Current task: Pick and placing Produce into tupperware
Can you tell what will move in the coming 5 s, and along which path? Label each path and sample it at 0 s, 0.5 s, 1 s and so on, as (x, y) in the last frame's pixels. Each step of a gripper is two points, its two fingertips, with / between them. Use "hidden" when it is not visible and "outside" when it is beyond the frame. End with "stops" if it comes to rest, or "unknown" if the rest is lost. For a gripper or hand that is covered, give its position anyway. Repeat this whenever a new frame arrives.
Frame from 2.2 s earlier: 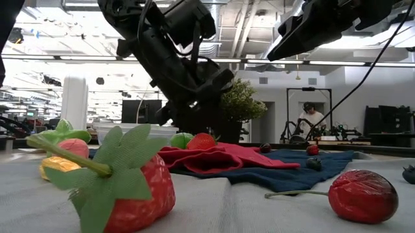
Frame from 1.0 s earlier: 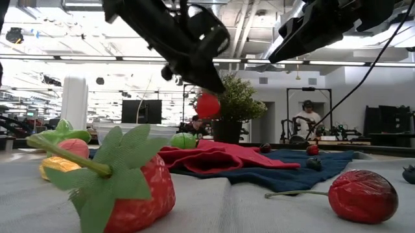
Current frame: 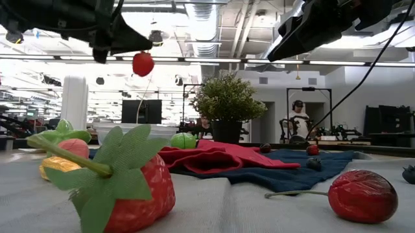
red strawberry: (143, 64) (139, 87) (132, 108) (130, 115) (127, 118) hidden hidden hidden hidden hidden hidden
robot's left gripper: (151, 46)/(151, 46) (148, 73)/(148, 73) (145, 95)/(145, 95) (140, 104)/(140, 104) (139, 107)/(139, 107) (139, 107)/(140, 107) (147, 95)/(149, 93) (154, 63)/(156, 59) (150, 64)/(153, 47) (167, 88)/(170, 79) (157, 106)/(161, 103)

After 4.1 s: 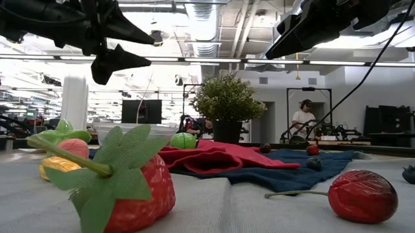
pink raspberry: hidden hidden hidden hidden hidden hidden hidden (154, 135) (155, 109) (149, 92) (134, 111)
robot's left gripper: (152, 62)/(154, 44) (167, 93)/(171, 87) (155, 108)/(159, 105) (145, 130)/(148, 128) (147, 149)/(150, 149) (149, 149)/(152, 149) (151, 148)/(152, 148) (154, 140)/(155, 140) (156, 98)/(157, 98) (149, 92)/(151, 93) (134, 111)/(137, 111)
robot's right gripper: (274, 54)/(267, 57) (280, 58)/(273, 60) stops

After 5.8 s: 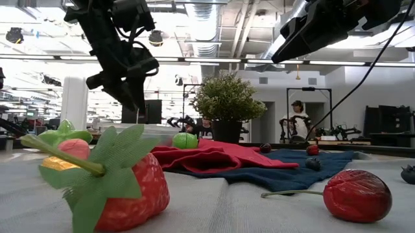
robot's left gripper: (135, 110)/(143, 110) (148, 100)/(156, 99) (202, 7)/outside outside (158, 9)/(152, 1) (152, 17)/(147, 9) (146, 12)/(139, 3) stops
robot's right gripper: (280, 57)/(273, 61) (280, 57)/(273, 60) outside outside (324, 54)/(324, 59) (326, 101)/(328, 102) (332, 136)/(331, 135) (323, 134)/(322, 133) (325, 143)/(324, 142) (328, 145)/(326, 144) (328, 146)/(326, 144)

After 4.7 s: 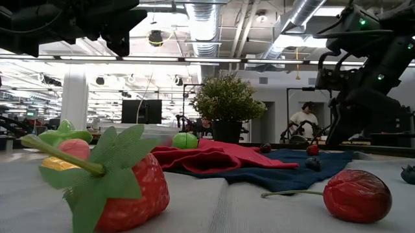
robot's right gripper: (330, 147)/(328, 145) (329, 147)/(328, 146) (330, 155)/(329, 154) (325, 161)/(324, 160) (333, 155)/(333, 154) (332, 152)/(331, 152) (332, 152)/(331, 152) (330, 151)/(329, 150) (328, 146)/(328, 146) stops

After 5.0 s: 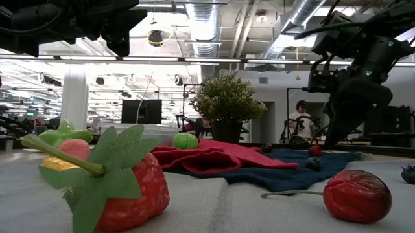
robot's right gripper: (329, 146)/(327, 146) (330, 147)/(328, 148) (328, 159)/(326, 159) (337, 156)/(335, 156) (336, 156)/(336, 156) (319, 137)/(319, 137) (324, 140)/(319, 140) (322, 142)/(318, 142) (323, 153)/(319, 152) (322, 158)/(320, 157) (328, 156)/(326, 156)

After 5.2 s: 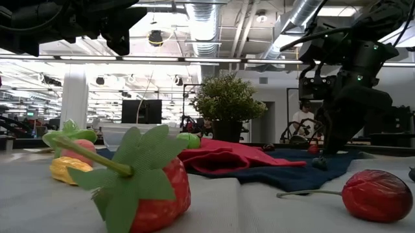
red cherry: (314, 150) (300, 139) (287, 129) (273, 119) (240, 99) (207, 80) (174, 60) (170, 38) (167, 18) (166, 17) (165, 14)
robot's left gripper: (146, 9)/outside (146, 9)/outside (146, 9)/outside (147, 10)/(140, 1) (150, 10)/(145, 0) (150, 9)/outside (151, 18)/(147, 10) (147, 20)/(141, 11) (156, 27)/(148, 13) (162, 29)/(153, 12) (162, 25)/(153, 8)
robot's right gripper: (329, 156)/(326, 156) (323, 153)/(322, 153) (326, 154)/(326, 154) (282, 121)/(282, 121) (219, 96)/(219, 96) (174, 98)/(174, 98) (186, 67)/(185, 67) (184, 30)/(184, 30) (180, 27)/(180, 27) (180, 29)/(180, 29) (176, 23)/(176, 23)

